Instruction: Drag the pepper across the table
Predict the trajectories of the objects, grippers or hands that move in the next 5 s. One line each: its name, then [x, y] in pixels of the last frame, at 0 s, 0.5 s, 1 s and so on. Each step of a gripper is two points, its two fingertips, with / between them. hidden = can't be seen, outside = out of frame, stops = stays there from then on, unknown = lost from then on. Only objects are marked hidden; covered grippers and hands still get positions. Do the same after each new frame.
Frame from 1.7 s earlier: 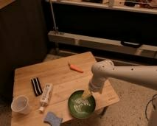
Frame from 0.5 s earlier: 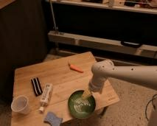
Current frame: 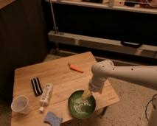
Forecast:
robot's right gripper: [83, 98]/[97, 92] [83, 97]/[97, 91] [79, 80]/[92, 71] [74, 65]/[86, 57] [75, 65]/[86, 56] [75, 66]/[86, 59] [73, 67]/[83, 59] [72, 67]/[81, 60] [69, 68]/[79, 61] [67, 68]/[76, 61] [66, 70]/[75, 63]

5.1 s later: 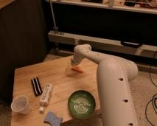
orange pepper: [76, 68] [75, 70] [74, 70] [74, 71] [74, 71] [76, 72] [78, 74] [80, 75] [82, 77] [84, 79] [86, 81]
robot's right gripper: [66, 70]/[74, 64] [67, 71]/[73, 65] [67, 71]/[73, 66] [69, 70]/[72, 67] [71, 69]/[72, 68] [74, 69]/[74, 69] [76, 71]/[77, 70] [78, 72]/[79, 71] [79, 73]/[80, 72] [81, 76]/[82, 75] [83, 77]/[84, 76]

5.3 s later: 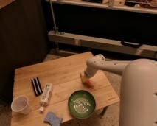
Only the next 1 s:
orange pepper: [87, 82] [90, 84] [92, 86]
robot's right gripper: [84, 78]/[86, 77] [88, 80]/[89, 79] [89, 82]/[90, 81]

